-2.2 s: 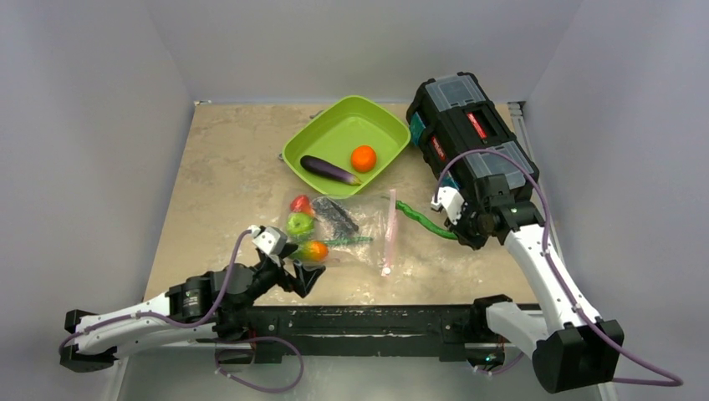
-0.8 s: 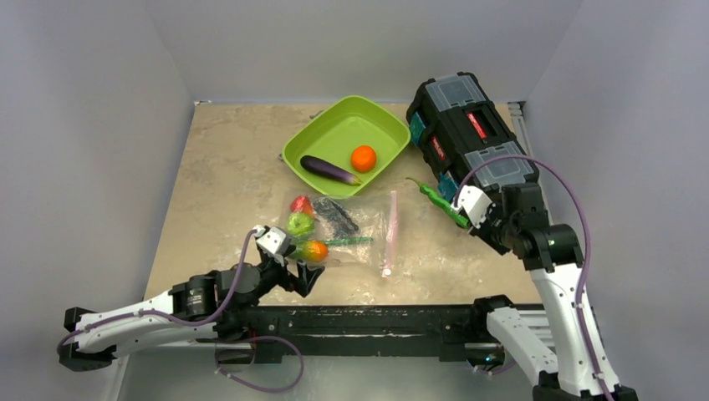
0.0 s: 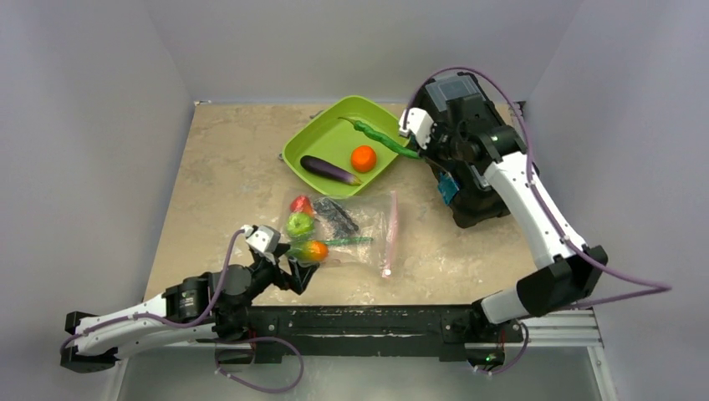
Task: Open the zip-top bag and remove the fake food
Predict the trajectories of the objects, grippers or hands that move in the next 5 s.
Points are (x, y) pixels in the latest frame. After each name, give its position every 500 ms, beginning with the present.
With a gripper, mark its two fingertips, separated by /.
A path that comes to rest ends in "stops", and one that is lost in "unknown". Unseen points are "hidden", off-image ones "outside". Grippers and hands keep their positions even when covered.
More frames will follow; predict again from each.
curved green chili pepper: (379, 136) (347, 121) (335, 125) (331, 140) (341, 157) stops
robot's left gripper: (291, 246)/(318, 262) (290, 247)/(317, 263) (285, 248)/(312, 263) (280, 250)/(307, 264) (282, 250)/(307, 262) (296, 253)/(321, 267) (297, 252)/(323, 267) (292, 238)/(320, 251) (294, 231)/(315, 239) (309, 234)/(324, 241) (311, 231)/(324, 236)
robot's right gripper: (429, 159)/(429, 158) (394, 136)/(395, 135) (381, 135)/(381, 135) (377, 146)/(378, 142) (376, 158)/(384, 132) (382, 201)/(388, 165) (397, 247)/(396, 213) (409, 257)/(404, 224) (411, 251)/(407, 227) (393, 240)/(393, 228) (379, 238)/(379, 226)

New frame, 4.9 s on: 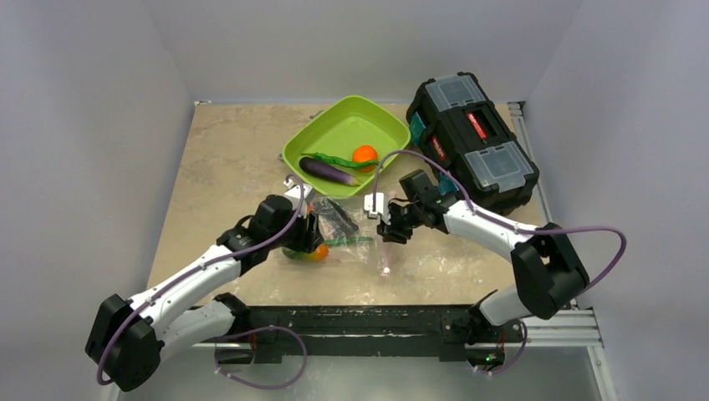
thin straight green chili: (337, 241) (334, 241) (332, 240) (329, 239) (329, 237) (341, 224) (360, 225) (394, 221) (428, 213) (430, 200) (407, 172)
robot's left gripper: (309, 234)/(322, 239) (326, 226)/(335, 229) (334, 232)/(340, 233) (337, 235)/(342, 236) (336, 229)/(342, 230) (321, 226)/(334, 232) (302, 227)/(320, 237) (292, 234)/(314, 243) (287, 235)/(309, 243) stops
robot's right gripper: (383, 240)/(383, 230) (370, 237)/(374, 222) (369, 241)/(374, 228) (358, 242)/(359, 233) (362, 241)/(362, 241) (378, 223)/(378, 222) (399, 222)/(399, 221) (435, 223)/(435, 223) (478, 231)/(478, 230) (485, 226)/(485, 226) (467, 202)/(467, 202)

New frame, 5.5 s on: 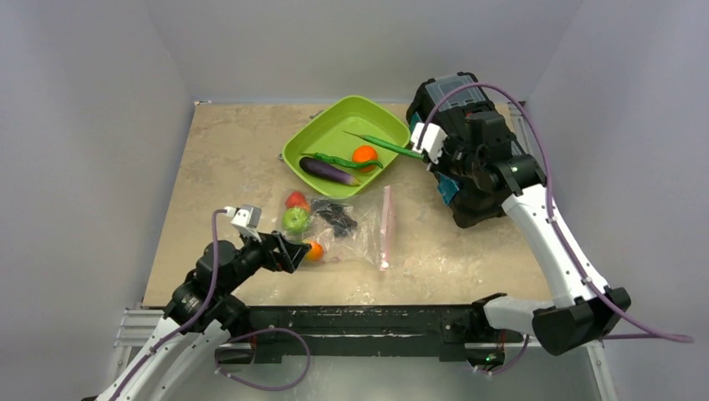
thin straight green chili: (384, 144) (361, 136) (352, 129) (346, 138) (342, 159) stops
robot's right gripper: (435, 162)/(435, 162) (403, 145)/(404, 144) (391, 134)/(391, 134) (383, 142)/(383, 140) (376, 152)/(382, 131) (378, 181)/(384, 154) (388, 225)/(389, 194) (394, 241)/(394, 207) (395, 239)/(397, 206) stops

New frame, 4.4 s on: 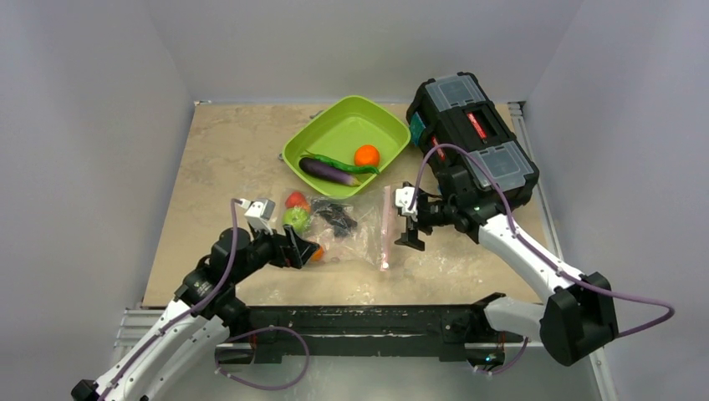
bunch of dark grapes: (335, 217) (335, 217) (335, 217) (337, 217) (338, 218) (338, 220) (341, 221) (349, 222) (357, 223) (370, 224) (379, 226)
robot's left gripper: (294, 239)/(317, 245) (294, 241)/(318, 246) (296, 227)/(322, 232) (305, 210)/(320, 213) (314, 215)/(322, 216) (323, 224)/(327, 225) (333, 224)/(335, 225) (331, 226)/(334, 227) (317, 222)/(329, 225) (305, 223)/(323, 228) (299, 228)/(319, 233)
robot's right gripper: (395, 242)/(396, 209) (396, 240)/(399, 208) (395, 237)/(398, 207) (382, 237)/(381, 218) (371, 236)/(373, 217) (359, 236)/(361, 217) (346, 236)/(347, 219) (349, 227)/(349, 226) (372, 236)/(371, 236) (388, 234)/(388, 233) (396, 237)/(396, 236)

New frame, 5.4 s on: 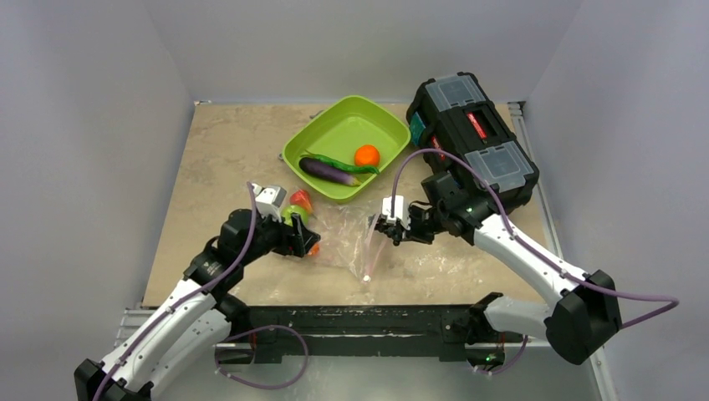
bunch of dark grapes: (388, 227) (394, 227) (401, 226) (408, 225) (403, 203) (388, 172) (375, 156) (370, 138) (366, 128) (363, 122) (361, 134)
robot's left gripper: (296, 229)/(318, 235) (294, 229)/(316, 235) (292, 231)/(315, 237) (291, 231)/(314, 237) (289, 231)/(312, 237) (286, 233)/(311, 239) (283, 237)/(308, 242) stops
robot's right gripper: (402, 237)/(402, 236) (407, 238)/(407, 237) (416, 239)/(416, 238) (426, 239)/(426, 238) (421, 216)/(422, 215) (406, 187)/(406, 186) (391, 170)/(391, 169) (383, 154)/(384, 153) (376, 142)/(377, 142) (370, 134)/(371, 134) (363, 137)/(364, 136)

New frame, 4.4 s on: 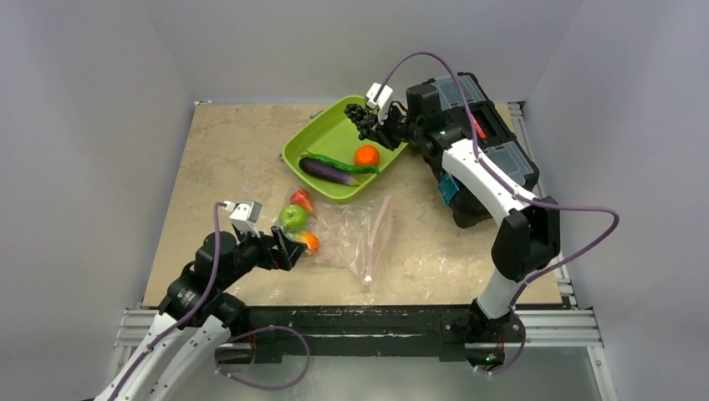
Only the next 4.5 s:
bunch of dark grapes: (363, 121) (361, 132) (358, 143) (354, 150) stops
robot's right gripper: (371, 134)/(371, 134) (364, 134)/(365, 134) (356, 151)/(371, 134) (363, 158)/(376, 132) (382, 199)/(388, 164) (391, 230)/(394, 196) (396, 235)/(397, 201) (398, 235)/(399, 201) (399, 237)/(400, 202) (403, 242)/(403, 208)

